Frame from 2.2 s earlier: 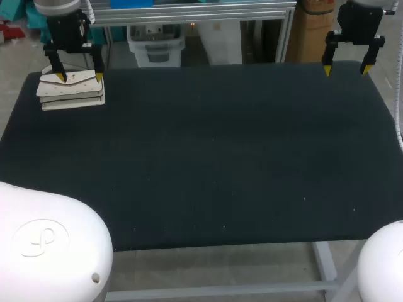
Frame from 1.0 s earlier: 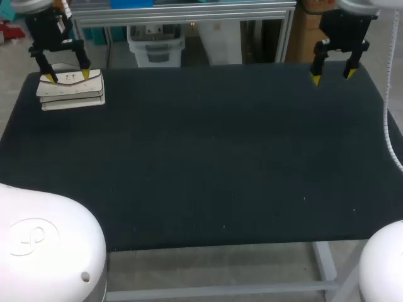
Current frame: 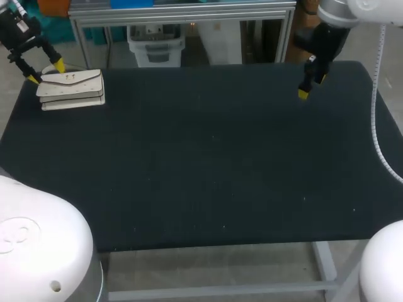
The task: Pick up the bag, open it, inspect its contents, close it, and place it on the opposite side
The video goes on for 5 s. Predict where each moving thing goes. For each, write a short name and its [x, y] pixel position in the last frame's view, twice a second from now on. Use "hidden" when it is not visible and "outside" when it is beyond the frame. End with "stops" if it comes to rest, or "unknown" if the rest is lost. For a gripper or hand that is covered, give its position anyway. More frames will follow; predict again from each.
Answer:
white flap handbag: [71, 89] [71, 89] [71, 89] [71, 89] [71, 89] [77, 91] [92, 97] [110, 106] [131, 116] [152, 103] [171, 114]
robot's left gripper: [49, 73] [33, 80] [33, 89] [39, 88] [42, 87] [48, 89] [61, 91] [82, 97] [102, 101] [124, 88] [146, 104]
robot's right gripper: [312, 87] [301, 94] [297, 103] [293, 107] [292, 111] [291, 120] [285, 124] stops

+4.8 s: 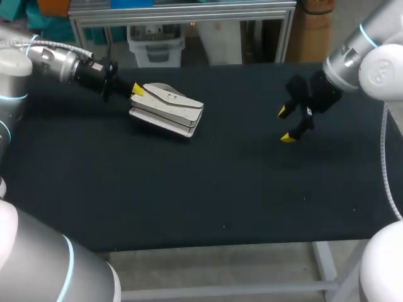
white flap handbag: [167, 109] [177, 121] [177, 120] [193, 128] [199, 125] [200, 130] [200, 135] stops
robot's left gripper: [139, 94] [148, 108] [148, 108] [163, 121] [168, 125] [167, 128] [167, 134] [158, 129] [157, 123] [151, 114] [146, 107]
robot's right gripper: [285, 125] [285, 125] [285, 125] [285, 125] [285, 125] [285, 125] [285, 125] [285, 125] [285, 125] [284, 124] [269, 124]

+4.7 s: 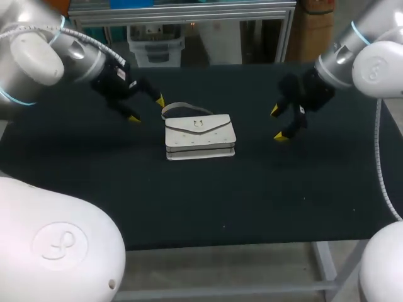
robot's left gripper: [148, 109] [144, 107] [145, 103] [152, 98] [152, 99] [155, 105] [154, 108] [154, 110] [156, 110] [154, 112] [156, 109]
robot's right gripper: [278, 124] [263, 127] [254, 131] [240, 134] [237, 141] [232, 143] [230, 139] [227, 135] [223, 133] [222, 136] [220, 141]

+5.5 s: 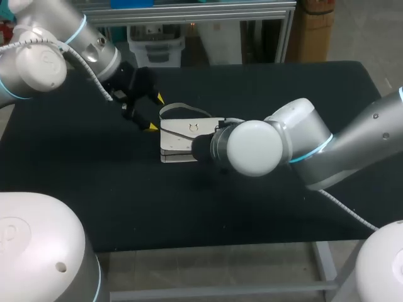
robot's left gripper: [156, 114] [157, 114] [168, 121] [171, 128] [178, 133] [183, 133] [183, 128] [178, 110] [174, 108] [172, 112] [173, 122]

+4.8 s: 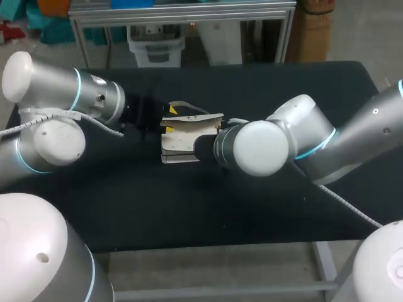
white flap handbag: [195, 137] [195, 137] [195, 135] [194, 133] [192, 127] [191, 120] [191, 109] [193, 111] [194, 113] [195, 116] [196, 118]
robot's left gripper: [171, 119] [179, 119] [183, 114] [183, 109] [180, 98] [180, 89] [179, 77] [180, 78] [184, 87] [183, 74] [186, 93]
robot's right gripper: [218, 146] [218, 146] [218, 146] [218, 146] [218, 146] [218, 134] [229, 124] [238, 117] [239, 118] stops

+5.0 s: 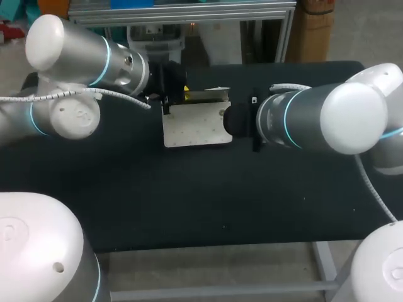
robot's left gripper: [186, 93] [186, 94] [184, 90] [183, 86] [184, 86] [184, 86] [183, 86] [182, 84] stops
robot's right gripper: [242, 118] [238, 120] [232, 119] [220, 109] [217, 107] [214, 105] [212, 105] [211, 109] stops

